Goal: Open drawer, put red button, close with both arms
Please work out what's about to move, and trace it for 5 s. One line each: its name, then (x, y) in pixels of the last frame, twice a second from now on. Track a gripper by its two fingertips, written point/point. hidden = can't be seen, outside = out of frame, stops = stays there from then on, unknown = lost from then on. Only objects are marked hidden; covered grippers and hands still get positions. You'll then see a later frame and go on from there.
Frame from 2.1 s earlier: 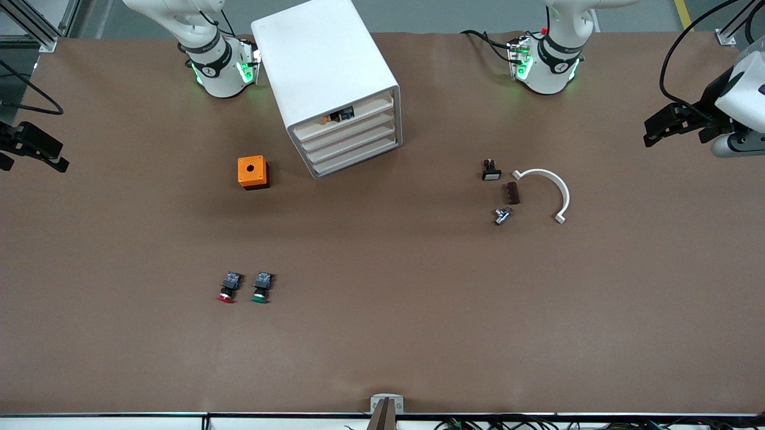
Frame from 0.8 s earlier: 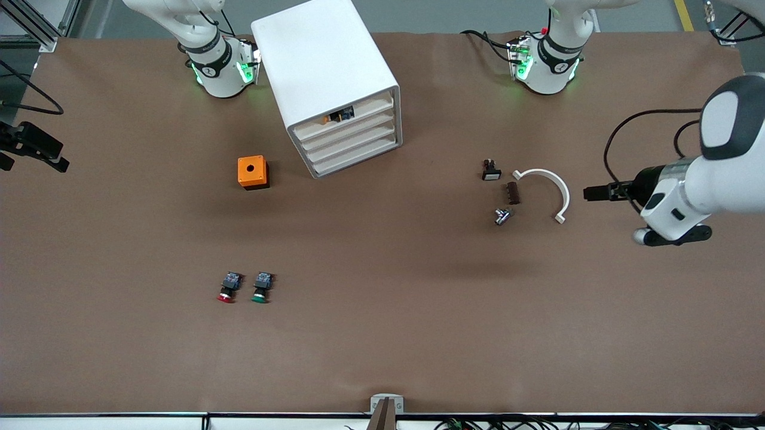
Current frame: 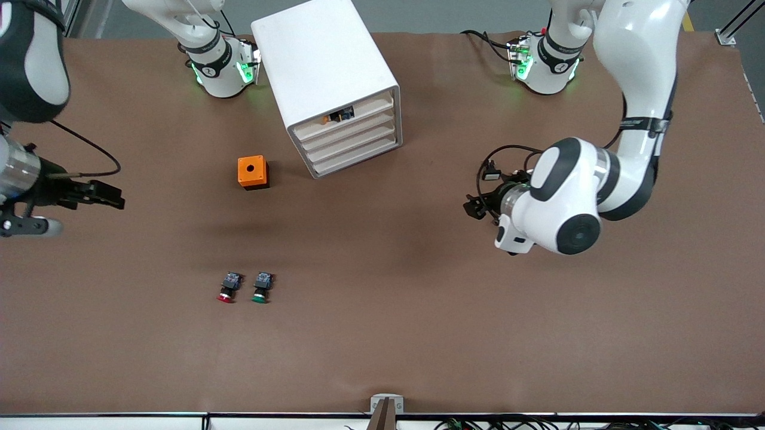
red push button: (229, 287) (229, 287) (229, 287) (229, 287) (229, 287) (229, 287) (229, 287) (228, 288) (226, 291) (225, 289) (239, 262)
white drawer: (333, 94) (333, 94) (333, 94) (333, 94) (333, 94) (333, 94) (333, 94) (340, 108) (351, 133) (361, 155) (361, 155)
robot's left gripper: (469, 197)/(500, 178) (427, 183)/(449, 155) (396, 168)/(401, 140) (379, 158)/(375, 141) (362, 138)/(357, 125) (360, 133)/(357, 127) (358, 129)/(356, 126) (366, 149)/(365, 146) (386, 183)/(386, 180) (400, 208)/(400, 188) (488, 216)/(500, 184)
robot's right gripper: (80, 206)/(123, 205) (134, 234)/(173, 236) (184, 255)/(217, 265) (217, 267)/(245, 279) (219, 270)/(247, 281) (217, 270)/(244, 280) (221, 271)/(245, 280) (226, 274)/(239, 278) (228, 276)/(240, 280) (223, 274)/(238, 278) (240, 244)/(255, 249)

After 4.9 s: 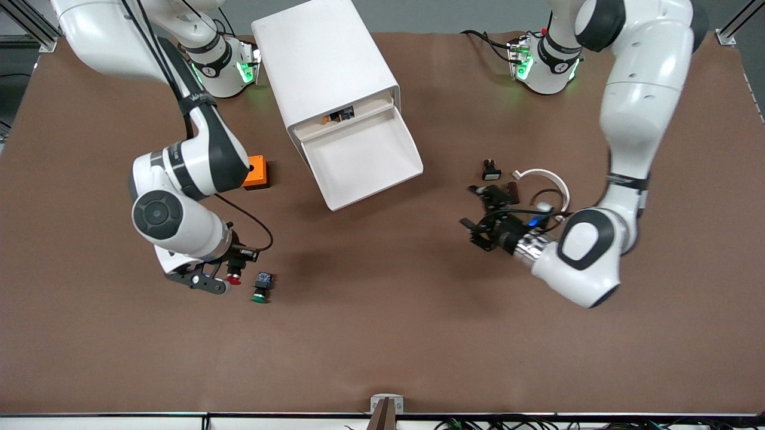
red push button: (235, 270) (251, 237) (302, 200) (345, 170) (363, 169) (361, 180) (362, 179) (362, 177) (358, 171) (354, 164) (350, 158)
white drawer: (361, 155) (361, 155) (361, 155) (361, 155) (361, 155) (361, 155) (361, 155) (361, 155) (357, 147) (354, 140) (349, 131)
robot's left gripper: (460, 218)/(467, 188) (557, 214)/(578, 184) (577, 212)/(614, 193) (566, 226)/(608, 215) (543, 233)/(583, 226) (487, 233)/(524, 230) (452, 231)/(487, 228) (424, 234)/(457, 226) (397, 220)/(429, 211) (377, 204)/(408, 194) (351, 175)/(382, 164)
robot's right gripper: (234, 252)/(249, 257) (257, 216)/(270, 226) (312, 181)/(321, 195) (358, 154)/(364, 168) (375, 156)/(380, 170) (367, 166)/(373, 186) (314, 176)/(332, 208) (219, 202)/(250, 226) (127, 217)/(168, 228) (68, 209)/(115, 212) (51, 193)/(99, 196)

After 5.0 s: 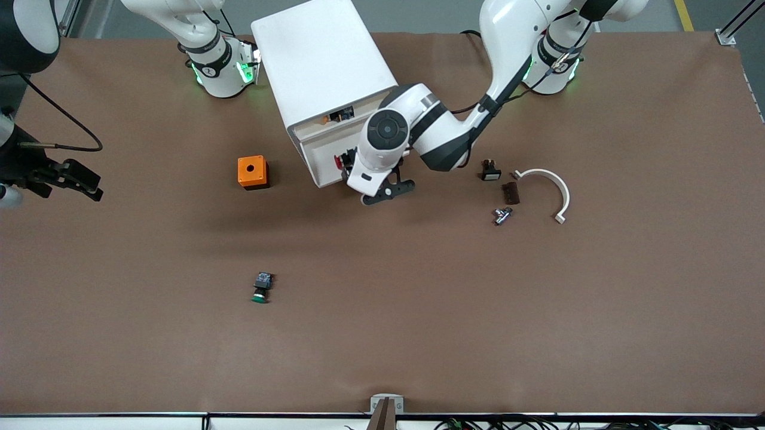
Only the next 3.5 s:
white drawer: (350, 134) (338, 105) (333, 94) stops
robot's left gripper: (353, 178)/(384, 167) (336, 151)/(366, 140) (332, 146)/(362, 136) (408, 222)/(437, 201) (536, 234)/(569, 211) (628, 208)/(669, 191) (674, 161)/(723, 150) (650, 136)/(700, 128)

